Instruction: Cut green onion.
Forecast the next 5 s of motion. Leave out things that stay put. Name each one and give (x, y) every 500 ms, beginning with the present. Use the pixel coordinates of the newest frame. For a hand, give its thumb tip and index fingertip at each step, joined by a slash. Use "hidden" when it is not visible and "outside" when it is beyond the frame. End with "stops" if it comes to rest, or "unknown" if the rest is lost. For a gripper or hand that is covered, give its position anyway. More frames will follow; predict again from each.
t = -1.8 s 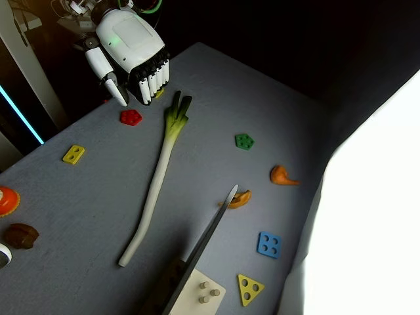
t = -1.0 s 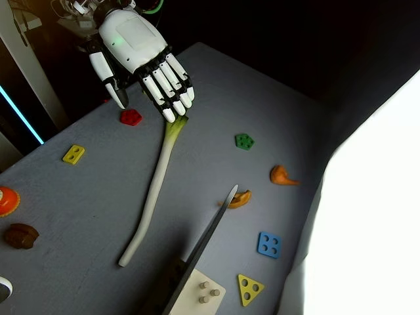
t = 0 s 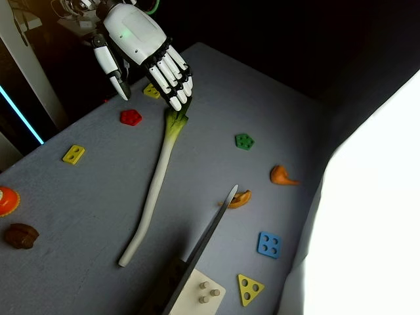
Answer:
right robot hand: (127, 99)/(178, 109) (121, 101)/(172, 112) (116, 103)/(165, 115) (110, 106)/(158, 117) (110, 108)/(157, 121) (109, 111)/(155, 124) (110, 114)/(156, 127) (114, 118)/(159, 129) (116, 122)/(162, 130) (117, 124)/(162, 132) (118, 126)/(163, 134)

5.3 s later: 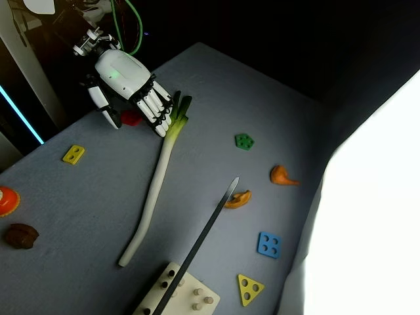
large kitchen knife: (178, 278) (164, 266) (140, 247) (124, 202) (125, 196) (132, 196) (130, 203) (133, 197) (132, 197) (128, 199) (116, 198)
left robot hand: outside outside (35, 283)/(69, 314) (37, 224)/(86, 285) (42, 201)/(82, 266) (56, 202)/(98, 259) (54, 207)/(94, 268) (58, 205)/(100, 259) (60, 206)/(103, 254) (58, 208)/(102, 251) (43, 208)/(88, 250)
right robot hand: (119, 128)/(163, 136) (123, 131)/(167, 137) (124, 135)/(168, 140) (127, 136)/(169, 141) (126, 138)/(165, 144) (130, 137)/(172, 141) (123, 140)/(168, 142) stops

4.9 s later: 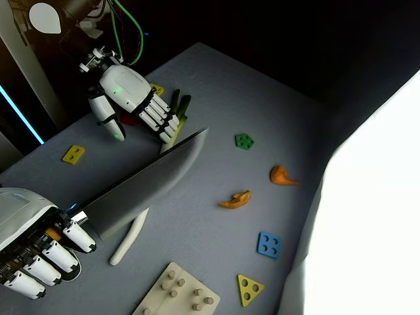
large kitchen knife: (119, 197) (103, 203) (97, 209) (106, 214) (115, 219) (137, 248) (158, 277) (159, 281) (165, 285) (170, 291) (172, 297)
left robot hand: (48, 207)/(93, 248) (24, 212)/(69, 255) (12, 220)/(57, 269) (18, 230)/(60, 292) (24, 241)/(64, 314) outside outside outside outside outside outside
right robot hand: (123, 140)/(168, 142) (121, 141)/(167, 143) (120, 141)/(166, 144) (120, 141)/(166, 144) (121, 142)/(166, 144) (122, 140)/(168, 144) (123, 138)/(169, 143) (128, 137)/(180, 145) (122, 136)/(175, 151) (113, 136)/(167, 159) (109, 135)/(162, 161)

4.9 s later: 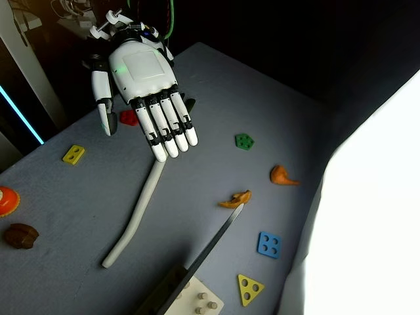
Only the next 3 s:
right robot hand: (109, 135)/(162, 161) (108, 136)/(160, 163) (102, 134)/(154, 161) (103, 133)/(155, 161) (104, 133)/(157, 160) (107, 133)/(158, 160) (109, 134)/(160, 160)

